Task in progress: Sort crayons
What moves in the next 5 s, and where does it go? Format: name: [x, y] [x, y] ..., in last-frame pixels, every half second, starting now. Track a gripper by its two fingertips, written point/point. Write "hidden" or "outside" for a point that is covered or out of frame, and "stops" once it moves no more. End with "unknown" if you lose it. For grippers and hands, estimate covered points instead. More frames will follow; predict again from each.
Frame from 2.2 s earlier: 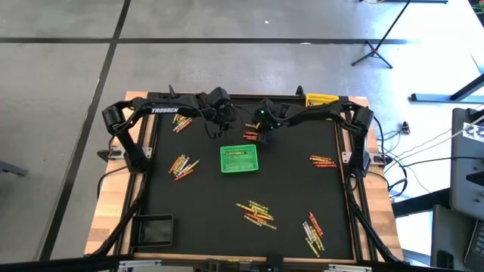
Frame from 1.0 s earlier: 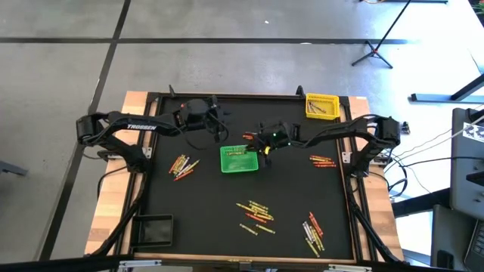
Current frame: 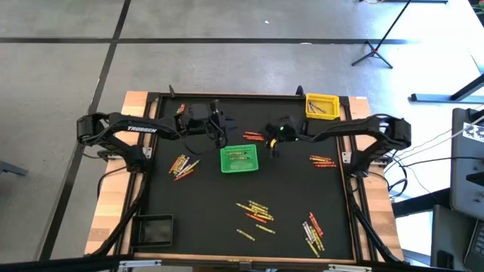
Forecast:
red crayon: [253, 134] [253, 134] [253, 134] [254, 133] [257, 129] [255, 122] [240, 135] [234, 133] [228, 131] hidden hidden
left gripper: [237, 119]/[236, 127] [237, 119]/[236, 127] [237, 119]/[236, 127] [237, 119]/[236, 127] [237, 119]/[236, 127] [237, 121]/[237, 129] [237, 124]/[235, 135] [232, 123]/[228, 134] [230, 124]/[226, 134] [231, 131]/[226, 141] [230, 132]/[226, 141]
right gripper: [260, 132]/[259, 140] [265, 122]/[263, 129] [262, 127]/[261, 134] [261, 130]/[261, 135] [264, 128]/[263, 131] [263, 123]/[262, 126] [256, 128]/[255, 137] [258, 127]/[257, 135] stops

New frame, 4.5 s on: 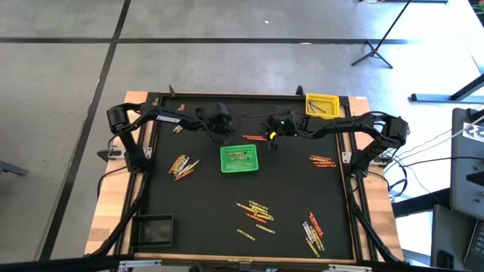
red crayon: hidden hidden hidden hidden hidden [222, 132] [211, 157] [197, 184] [174, 212] [163, 226] [161, 233]
left gripper: [231, 131]/[226, 141] [230, 132]/[226, 141] [230, 134]/[226, 140] [229, 132]/[226, 137] [226, 128]/[225, 133] [222, 130]/[221, 134] [209, 155]/[208, 159] [195, 182]/[194, 186] [172, 210]/[173, 214] [162, 223]/[165, 227] [165, 215]/[169, 222]
right gripper: [260, 125]/[259, 134] [260, 125]/[259, 134] [260, 125]/[259, 134] [260, 125]/[259, 134] [260, 125]/[259, 134] [260, 126]/[259, 134] [258, 127]/[258, 135] [256, 128]/[256, 136] [251, 134]/[252, 144] stops

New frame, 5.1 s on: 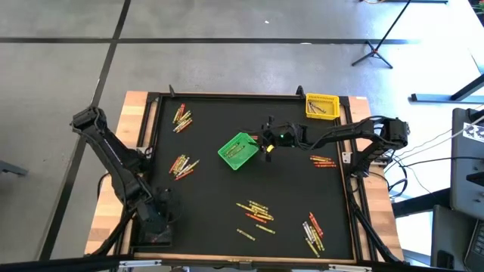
left gripper: [166, 211]/[171, 219] [198, 186]/[198, 196] [213, 177]/[211, 185] [221, 171]/[218, 177] [222, 169]/[219, 175] [217, 173]/[214, 180] [217, 163]/[216, 170] [218, 157]/[219, 166] stops
right gripper: [249, 134]/[249, 144] [262, 132]/[260, 141] [262, 135]/[261, 142] [256, 140]/[255, 146] [257, 148]/[257, 154] [260, 145]/[260, 151] [262, 138]/[262, 145] [263, 137]/[262, 142] [262, 139]/[261, 143] [265, 137]/[264, 140] [266, 135]/[264, 138]

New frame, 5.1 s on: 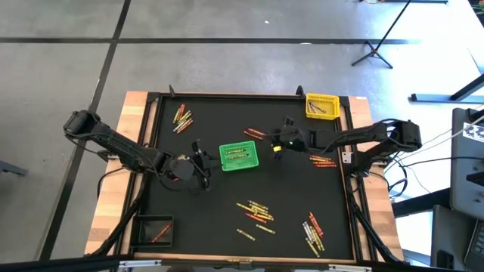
red crayon: [257, 132] [275, 134] hidden hidden hidden hidden hidden hidden [268, 131] [251, 136] [242, 136]
right gripper: [265, 134]/[264, 138] [276, 136]/[273, 138] [290, 119]/[287, 121] [296, 118]/[293, 120] [298, 118]/[295, 120] [304, 117]/[301, 119] [303, 117]/[300, 119] [288, 126]/[286, 128] [272, 133]/[271, 136] [256, 137]/[253, 140] [246, 136]/[244, 139]

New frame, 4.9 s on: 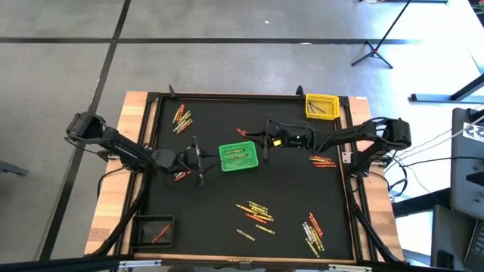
red crayon: [243, 134] [239, 146] [234, 155] [229, 161] [223, 167] [199, 193] [175, 217] [164, 227] [161, 231] stops
left gripper: [219, 155]/[219, 163] [220, 156]/[220, 166] [220, 158]/[221, 167] [220, 162]/[221, 168] [221, 165]/[221, 169] [198, 191]/[199, 194] [174, 215]/[176, 218] [163, 223]/[167, 228] [184, 194]/[186, 203] [211, 169]/[210, 179] [219, 161]/[219, 170]
right gripper: [247, 134]/[245, 137] [243, 145]/[242, 149] [238, 153]/[239, 158] [233, 157]/[234, 164] [228, 161]/[230, 170] [239, 162]/[242, 170] [249, 162]/[252, 170] [250, 162]/[253, 171] [255, 152]/[256, 161] [260, 134]/[259, 143] [259, 132]/[257, 140]

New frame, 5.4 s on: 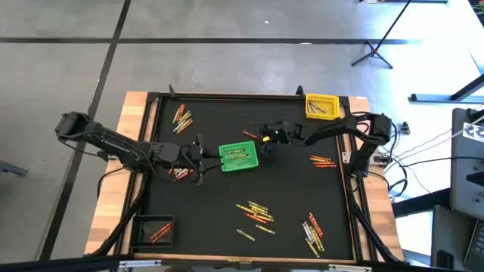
red crayon: [253, 135] [253, 135] [253, 130] [244, 127] [235, 147] [231, 156] [228, 161] [222, 166] [199, 192] [175, 219] [166, 229]
left gripper: [222, 156]/[222, 165] [222, 156]/[222, 165] [222, 156]/[222, 165] [222, 153]/[222, 161] [226, 156]/[227, 165] [226, 159]/[226, 166] [225, 161]/[225, 166] [220, 165]/[220, 169] [198, 190]/[199, 193] [174, 216]/[177, 219] [163, 225]/[168, 230]
right gripper: [257, 134]/[256, 141] [258, 136]/[256, 140] [259, 132]/[258, 135] [252, 128]/[250, 131] [242, 146]/[242, 150] [238, 154]/[238, 158] [235, 158]/[236, 163] [239, 161]/[241, 169] [251, 164]/[254, 174] [258, 167]/[262, 176] [259, 166]/[262, 176]

